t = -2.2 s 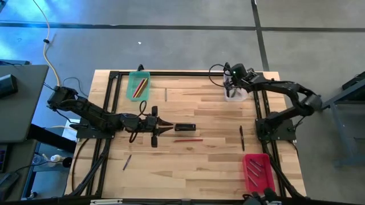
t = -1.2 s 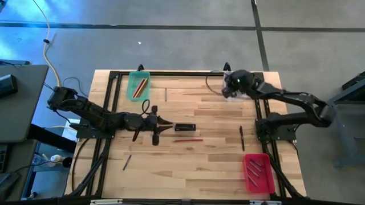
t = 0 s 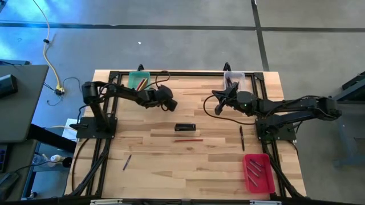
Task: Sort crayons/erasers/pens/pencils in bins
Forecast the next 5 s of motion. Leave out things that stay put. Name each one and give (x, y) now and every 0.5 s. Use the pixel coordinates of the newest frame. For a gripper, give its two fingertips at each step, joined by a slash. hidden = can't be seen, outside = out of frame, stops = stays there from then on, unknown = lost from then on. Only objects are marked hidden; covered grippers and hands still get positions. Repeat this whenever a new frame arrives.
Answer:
gray crayon: hidden hidden (171, 96) (173, 100) (180, 105) (182, 108) (183, 112) (184, 115) (185, 115) (185, 114) (186, 112)
robot's left gripper: (165, 96)/(170, 99) (166, 96)/(169, 98) (169, 99)/(169, 99) (171, 100)/(171, 101) (177, 105)/(178, 105) (181, 109)/(181, 110) (181, 113)/(181, 113) (183, 116)/(183, 116) (184, 116)/(183, 117) (184, 116)/(184, 117) (183, 112)/(183, 116)
robot's right gripper: (212, 92)/(212, 92) (212, 92)/(212, 92) (212, 92)/(212, 92) (212, 92)/(212, 92) (211, 96)/(211, 96) (194, 107)/(194, 107) (189, 111)/(190, 107) (186, 116)/(186, 110) (185, 114)/(185, 110) (182, 112)/(183, 112) (183, 111)/(183, 111)

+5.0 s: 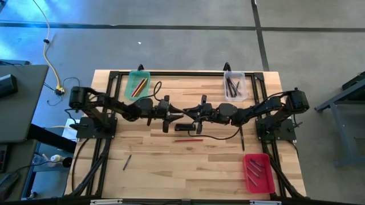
gray crayon: (185, 113) (210, 88) hidden hidden hidden (243, 113) hidden hidden hidden hidden (255, 167)
robot's left gripper: (184, 113)/(184, 116) (173, 122)/(173, 125) (168, 127)/(168, 127) (167, 128)/(167, 128) (167, 117)/(167, 117) (165, 106)/(165, 106) (167, 111)/(167, 111) (167, 113)/(167, 113) (167, 113)/(167, 113) (168, 113)/(168, 113) (168, 116)/(168, 116)
robot's right gripper: (183, 111)/(183, 111) (207, 85)/(207, 85) (229, 77)/(229, 77) (232, 83)/(233, 83) (239, 94)/(240, 94) (241, 115)/(241, 114) (247, 151)/(247, 151) (256, 169)/(256, 169) (255, 170)/(257, 167) (245, 163)/(245, 161) (206, 146)/(206, 146)

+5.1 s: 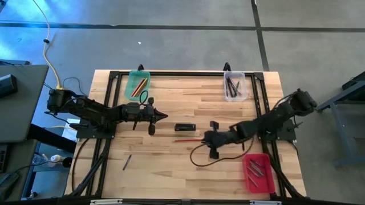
red pencil: (189, 140) (189, 140) (188, 139) (185, 136) (179, 128) (171, 127) (170, 129) (170, 130) (164, 109) (148, 90) (138, 86)
robot's left gripper: (168, 116)/(168, 116) (168, 116)/(168, 116) (168, 114)/(168, 114) (168, 111)/(168, 111) (161, 116)/(160, 118) (167, 123)/(165, 130) (169, 125)/(167, 130) (168, 127)/(168, 128) (169, 110)/(169, 110) (151, 80)/(151, 80) (142, 77)/(142, 77)
robot's right gripper: (201, 143)/(202, 142) (199, 142)/(200, 138) (200, 141)/(200, 141) (195, 141)/(195, 141) (186, 133)/(186, 133) (177, 134)/(177, 133) (177, 134)/(177, 134) (177, 134)/(177, 134) (178, 138)/(179, 133) (190, 135)/(190, 135) (192, 142)/(192, 141)

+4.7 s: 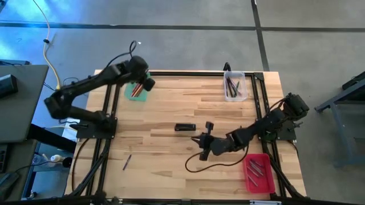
robot's left gripper: (145, 75)/(145, 75) (141, 79)/(141, 79) (142, 84)/(142, 84) (140, 81)/(142, 82) (148, 74)/(148, 74) (163, 102)/(163, 102) (160, 121)/(160, 121) (160, 122)/(160, 122) (159, 125)/(159, 125) stops
robot's right gripper: (191, 138)/(191, 137) (192, 142)/(192, 142) (192, 142)/(192, 142) (192, 142)/(192, 142) (197, 142)/(197, 142) (212, 131)/(212, 131) (236, 126)/(236, 126) (240, 130)/(243, 129) (240, 128)/(244, 127) (238, 131)/(242, 130) (238, 130)/(239, 130)

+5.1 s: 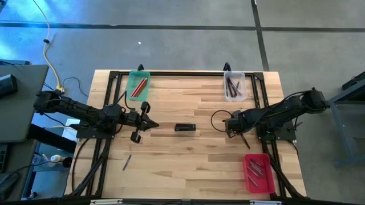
black pen: (244, 138) (228, 135) (227, 112) (229, 90) (229, 85) (230, 86) stops
robot's left gripper: (159, 126)/(159, 126) (159, 125)/(159, 125) (159, 125)/(159, 125) (159, 125)/(159, 125) (159, 125)/(159, 125) (159, 125)/(159, 125) (159, 125)/(159, 125) (159, 126)/(159, 126) (162, 130)/(162, 130) (148, 147)/(148, 147) (129, 161)/(129, 163)
robot's right gripper: (238, 130)/(239, 130) (222, 127)/(223, 127) (218, 107)/(219, 106) (231, 76)/(232, 75) (233, 77)/(234, 76) (230, 80)/(231, 79) (230, 80)/(232, 79) (227, 74)/(228, 74) (209, 82)/(209, 82) (208, 96)/(208, 95) (207, 101)/(207, 101)

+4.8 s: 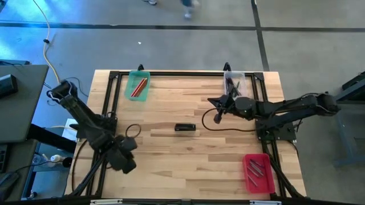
blue crayon: hidden hidden hidden (131, 162) (143, 161) (160, 159) (170, 149) (179, 139) (187, 133) (192, 133) (193, 131)
robot's left gripper: (135, 156)/(135, 157) (124, 164)/(127, 167) (122, 165)/(125, 168) (125, 166)/(126, 166) (138, 165)/(138, 165) (160, 163)/(160, 163) (168, 150)/(168, 151) (177, 137)/(177, 137) (187, 135)/(187, 135) (192, 136)/(192, 136) (192, 134)/(192, 136)
robot's right gripper: (208, 99)/(208, 99) (207, 104)/(207, 104) (207, 104)/(207, 104) (207, 104)/(207, 104) (207, 105)/(207, 105) (203, 109)/(203, 109) (202, 114)/(202, 114) (203, 123)/(203, 122) (193, 133)/(193, 126) (189, 131)/(190, 124) (190, 129)/(190, 128)

